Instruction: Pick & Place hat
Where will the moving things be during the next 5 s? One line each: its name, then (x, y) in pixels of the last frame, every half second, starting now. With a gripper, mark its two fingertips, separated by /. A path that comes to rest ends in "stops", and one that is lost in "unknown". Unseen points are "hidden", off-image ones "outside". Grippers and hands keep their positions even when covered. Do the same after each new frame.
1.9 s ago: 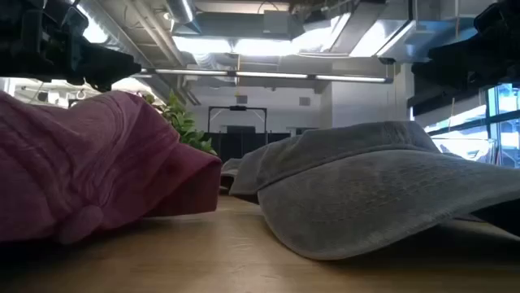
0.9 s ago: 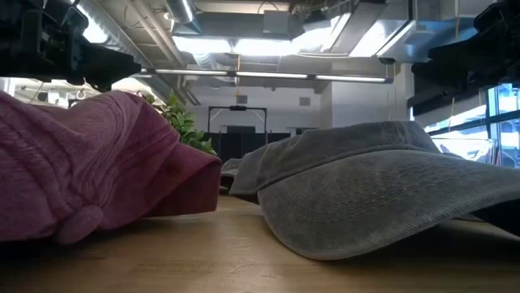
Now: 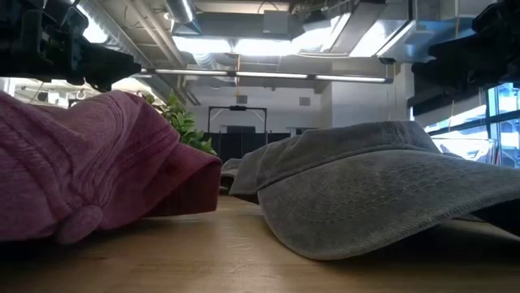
gray baseball cap: (370, 185) (370, 185) (370, 185) (370, 185) (370, 185) (370, 185) (370, 185) (367, 185) (361, 186) (354, 187) (353, 186)
robot's right gripper: (427, 51)/(412, 68) (413, 57)/(407, 77) outside/(411, 8) (373, 81)/(363, 91) (363, 168)/(350, 166) (358, 185)/(345, 178) (384, 175)/(351, 167) (398, 209)/(361, 202) (392, 204)/(359, 200) (378, 203)/(366, 201) (355, 181)/(354, 181)

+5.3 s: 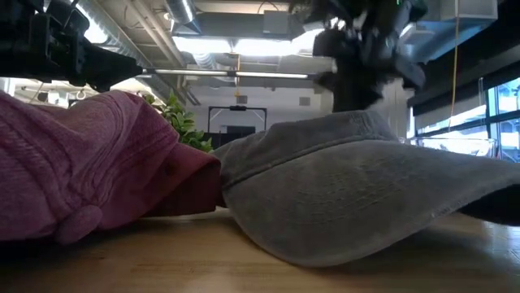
light gray baseball cap: hidden (318, 63) (398, 79) (403, 120) (407, 145) (410, 149) (413, 152) stops
robot's right gripper: (332, 125)/(332, 125) (338, 26)/(338, 26) (399, 47)/(399, 47) (412, 102)/(411, 102) (390, 108)/(389, 108) (392, 114)/(391, 111) (389, 119)/(386, 109) (377, 86)/(378, 70) outside/(312, 9) (297, 19)/(287, 44) (302, 161)/(289, 168)

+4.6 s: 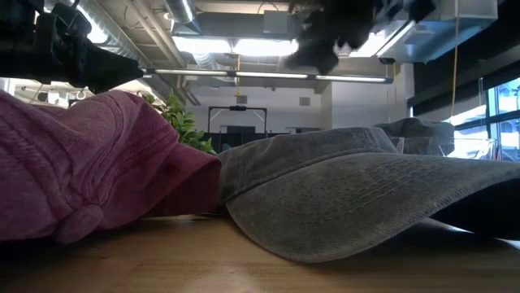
gray baseball cap: (355, 190) (354, 190) (352, 188) (355, 185) (347, 139) (369, 85) (414, 60) (429, 87) (428, 98) (433, 107) (424, 122)
robot's left gripper: (143, 74)/(139, 67) (143, 74)/(139, 67) (143, 74)/(139, 67) (143, 74)/(139, 67) (145, 83)/(140, 76) (145, 89)/(141, 82) stops
robot's right gripper: (294, 49)/(284, 70) (306, 176)/(292, 181) (310, 225)/(293, 219) (314, 199)/(310, 198) (332, 72)/(330, 73) (370, 4)/(370, 6) (416, 14)/(416, 13) (425, 60)/(424, 58) (428, 56)/(428, 54) (426, 66)/(426, 65) (426, 81)/(426, 80)

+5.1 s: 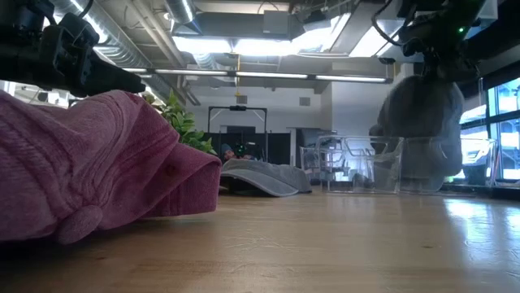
gray baseball cap: (422, 125) (419, 124) (416, 126) (419, 138) (423, 142) (427, 146) stops
robot's left gripper: (145, 89)/(141, 83) (146, 89)/(141, 83) (146, 89)/(141, 83) (146, 88)/(141, 83) (145, 89)/(141, 83) (145, 89)/(141, 83) (147, 59)/(141, 49) (181, 25)/(177, 15) (235, 82)/(236, 75) (254, 132)/(257, 130) (260, 145)/(263, 145)
robot's right gripper: (425, 80)/(424, 79) (422, 81)/(422, 80) (415, 84)/(415, 82) (421, 102)/(420, 100) (423, 103)/(419, 93) (410, 73)/(411, 61) (365, 33)/(367, 37) (340, 23)/(343, 30) (338, 28)/(341, 36) (338, 28)/(341, 36) (342, 33)/(345, 40)

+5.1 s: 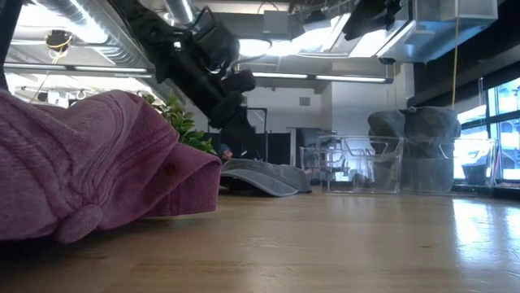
gray baseball cap: (262, 177) (262, 177) (263, 180) (276, 135) (289, 89) (301, 45) (303, 34) (307, 31) (318, 34) (393, 49) (417, 73)
robot's left gripper: (257, 148)/(259, 148) (251, 153)/(256, 152) (249, 173)/(253, 173) (253, 164)/(253, 164) (274, 78)/(274, 78) (285, 36)/(285, 37) (287, 26)/(287, 26) (292, 21)/(292, 22) (294, 17)/(292, 26) (285, 18)/(287, 21) (294, 43)/(296, 43)
robot's right gripper: (342, 33)/(345, 40) (342, 34)/(345, 41) (344, 35)/(346, 42) (344, 35)/(347, 43) (339, 23)/(343, 37) (332, 15)/(335, 37) (322, 4)/(323, 30) (322, 17)/(323, 21) (326, 12)/(326, 17) (377, 2)/(377, 4) (403, 31)/(402, 31)

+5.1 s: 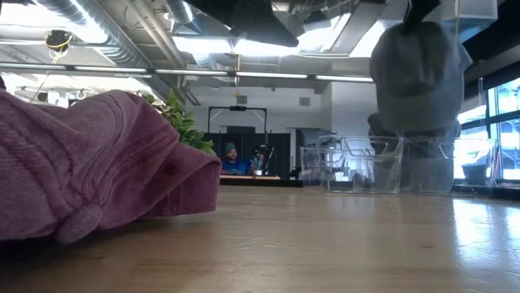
gray baseball cap: (420, 77) (428, 112) (428, 133) (428, 139) (425, 142) stops
pink baseball cap: (93, 169) (93, 169) (93, 169) (93, 169) (93, 169) (93, 169) (93, 169) (93, 169) (89, 173) (84, 179) (149, 143)
robot's left gripper: (294, 44)/(296, 44) (293, 46)/(295, 46) (293, 46)/(295, 47) (290, 47)/(293, 48) (279, 50)/(281, 48) (242, 33)/(237, 21) outside (162, 57)/(111, 13) (149, 132)/(100, 111) (124, 171)/(109, 169) (175, 103)/(174, 103)
robot's right gripper: (404, 37)/(404, 36) (417, 74)/(417, 72) (432, 91)/(432, 89) (435, 97)/(434, 91) (414, 66)/(419, 58) (362, 32)/(368, 39) (356, 28)/(361, 35) (350, 36)/(355, 43) (351, 39)/(356, 45) (351, 39)/(356, 45) (351, 32)/(354, 42)

